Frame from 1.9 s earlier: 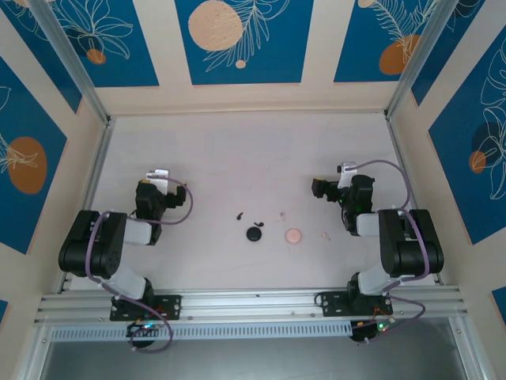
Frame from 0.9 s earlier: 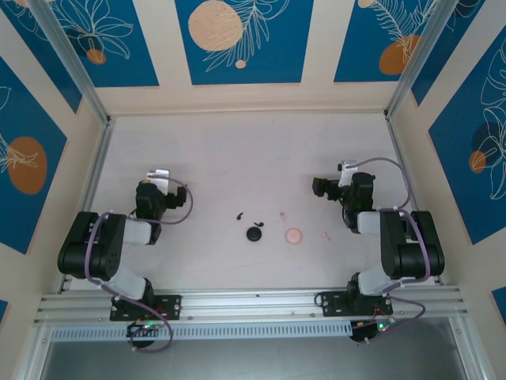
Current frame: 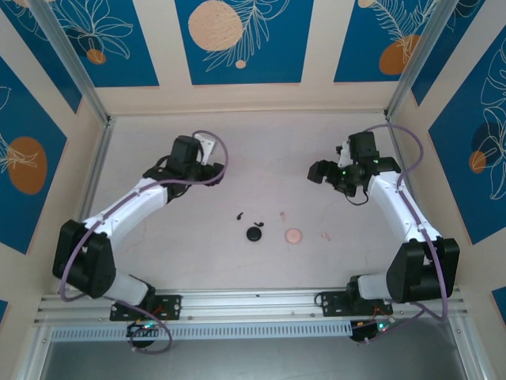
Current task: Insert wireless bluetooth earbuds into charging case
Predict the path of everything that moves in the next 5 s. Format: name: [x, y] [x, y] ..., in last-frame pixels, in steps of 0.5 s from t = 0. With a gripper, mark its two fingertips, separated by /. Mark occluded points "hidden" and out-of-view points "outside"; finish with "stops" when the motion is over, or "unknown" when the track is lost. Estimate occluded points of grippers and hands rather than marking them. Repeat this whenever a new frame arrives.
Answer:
pink round charging case: [293, 236] [293, 236] [293, 236] [293, 236] [295, 236] [300, 220] hidden hidden hidden hidden hidden
robot's left gripper: [201, 161]/[220, 168] [214, 183]/[230, 189] [216, 188]/[233, 193] [216, 188]/[233, 193] [216, 188]/[233, 193] [220, 191]/[236, 194] [220, 190]/[235, 194] [227, 189]/[239, 193] [234, 175]/[245, 182] [238, 173]/[248, 182] [246, 174]/[253, 185]
robot's right gripper: [317, 176]/[340, 186] [309, 202]/[331, 211] [296, 220]/[316, 225] [289, 236]/[310, 238] [293, 236]/[306, 237] [297, 218]/[309, 221] [300, 206]/[312, 210] [294, 195]/[304, 200] [287, 181]/[295, 186] [284, 172]/[292, 177] [282, 165]/[289, 170]

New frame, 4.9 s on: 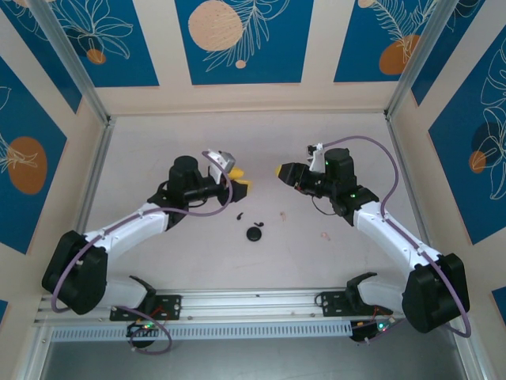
pink round charging case: hidden [279, 173] [274, 181] [270, 184] stops
robot's left gripper: [244, 173]/[252, 182] [256, 181]/[262, 192] [265, 181]/[271, 193] [268, 180]/[272, 190] [268, 181]/[270, 186] [270, 183]/[272, 187] [272, 187]/[273, 190] [266, 180]/[266, 182] [265, 182]/[265, 185] stops
robot's right gripper: [282, 167]/[289, 172] [279, 164]/[286, 169] [275, 173]/[281, 178] [271, 175]/[277, 180] [270, 174]/[276, 180] [272, 174]/[282, 180] [288, 172]/[298, 173] [297, 184]/[307, 172] [299, 187]/[303, 172] [299, 190]/[301, 175] [286, 192]/[286, 176]

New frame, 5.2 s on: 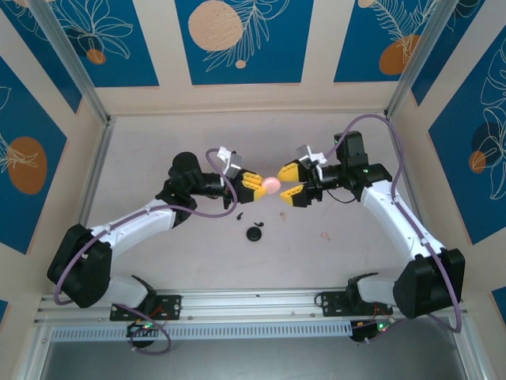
pink round charging case: [270, 185] [270, 184] [271, 187] [264, 200] [259, 208] [259, 207] [263, 204] [265, 200] [265, 199] [266, 179] [264, 183]
robot's left gripper: [265, 184]/[265, 187] [265, 183]/[265, 187] [258, 183]/[260, 199] [254, 195]/[255, 214] [256, 204]/[256, 215] [257, 207]/[257, 212] [261, 203]/[262, 208] [266, 199]/[266, 204] [266, 195]/[266, 206] [261, 187]/[263, 206] [253, 183]/[256, 201]
robot's right gripper: [279, 193]/[278, 177] [273, 189]/[272, 185] [277, 189]/[278, 185] [272, 201]/[272, 196] [266, 208]/[266, 203] [267, 209]/[267, 197] [273, 208]/[274, 192] [272, 206]/[273, 191] [270, 198]/[270, 195] [272, 180]/[273, 177] [272, 185]/[272, 182]

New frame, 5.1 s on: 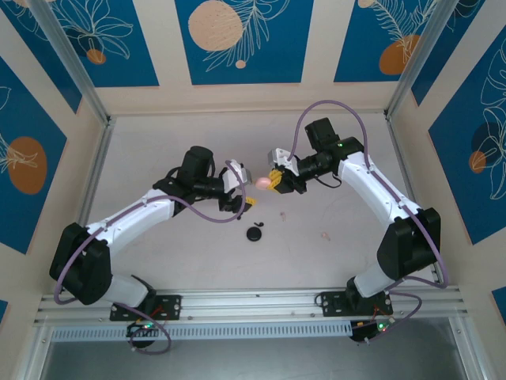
pink round charging case: [264, 184] [259, 188] [257, 189] [257, 188] [258, 188] [257, 184] [257, 180] [256, 183] [251, 189] stops
robot's left gripper: [252, 183]/[256, 200] [255, 187]/[257, 200] [256, 189]/[257, 193] [256, 189]/[257, 193] [257, 187]/[257, 192] [257, 185]/[258, 190] [257, 184]/[258, 188] [255, 184]/[256, 188] [249, 191]/[251, 194] stops
robot's right gripper: [272, 185]/[272, 182] [266, 191]/[266, 188] [265, 193]/[265, 185] [266, 183]/[267, 172] [272, 174]/[274, 162] [263, 189]/[264, 173] [266, 173]/[270, 160] [271, 168]/[275, 156] [289, 172]/[299, 172] [286, 197]/[296, 199] [282, 209]/[292, 210]

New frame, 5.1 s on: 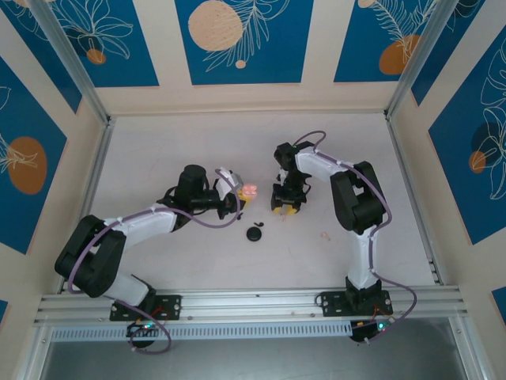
pink round charging case: [249, 192] [249, 192] [249, 192] [252, 196] [255, 197] [259, 194] [261, 192] stops
robot's left gripper: [247, 194]/[249, 197] [247, 194]/[249, 197] [247, 194]/[249, 197] [250, 199]/[251, 202] [254, 200]/[256, 203] [259, 196]/[261, 199] [263, 195]/[264, 198] [265, 193]/[266, 196] stops
robot's right gripper: [282, 211]/[291, 212] [284, 212]/[290, 213] [285, 213]/[290, 213] [287, 212]/[292, 212] [290, 196]/[294, 197] [286, 190]/[290, 191] [275, 185]/[279, 185] [271, 182]/[275, 182] [271, 180]/[275, 179] stops

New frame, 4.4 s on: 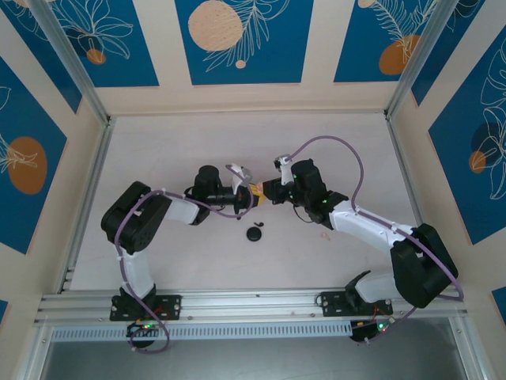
robot's right gripper: [269, 180]/[273, 179] [266, 179]/[270, 179] [267, 182]/[271, 181] [266, 186]/[271, 186] [261, 186]/[272, 185] [267, 180]/[281, 179] [279, 179]/[286, 182] [274, 184]/[279, 187] [273, 185]/[277, 187] [272, 186]/[275, 187] [269, 187]/[271, 188]

